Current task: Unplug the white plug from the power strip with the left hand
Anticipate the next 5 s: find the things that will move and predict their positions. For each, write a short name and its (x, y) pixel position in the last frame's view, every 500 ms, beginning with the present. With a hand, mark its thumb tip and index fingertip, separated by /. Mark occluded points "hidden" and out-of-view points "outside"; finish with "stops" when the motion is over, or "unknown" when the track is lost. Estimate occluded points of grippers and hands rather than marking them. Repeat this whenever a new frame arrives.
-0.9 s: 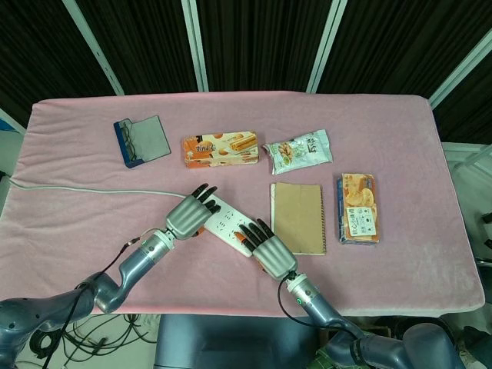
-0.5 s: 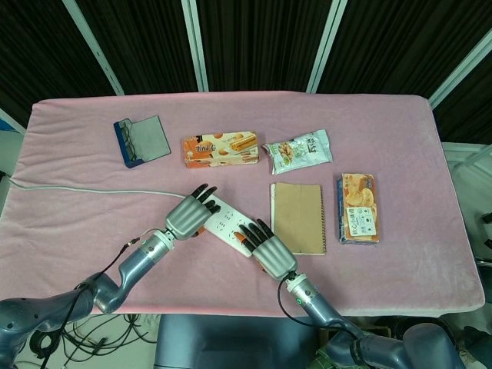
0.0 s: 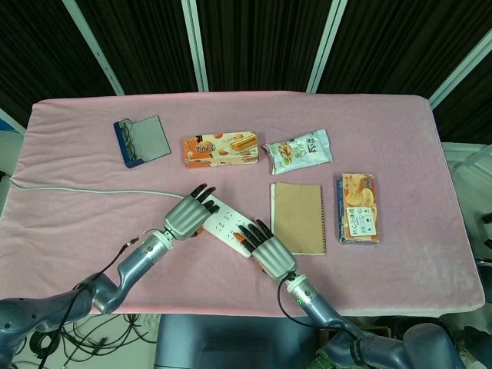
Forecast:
white plug: hidden hidden hidden (201, 218) (200, 218) (199, 215) (177, 220) (140, 232) (136, 226) stops
left robot hand: (204, 227)/(219, 208) (204, 228)/(218, 209) (204, 229)/(216, 212) (201, 227)/(214, 210) (201, 226)/(213, 210) (202, 223)/(213, 205) (179, 228)/(191, 209) (135, 242)/(151, 223) (128, 237)/(143, 218) (118, 230)/(136, 205) (84, 256)/(94, 212)
right robot hand: (258, 263)/(234, 234) (258, 263)/(234, 234) (258, 263)/(234, 235) (258, 263)/(233, 235) (258, 262)/(234, 236) (259, 262)/(235, 236) (259, 252)/(238, 226) (285, 226)/(267, 197) (344, 214)/(331, 179) (403, 215)/(399, 174) (429, 242)/(432, 198)

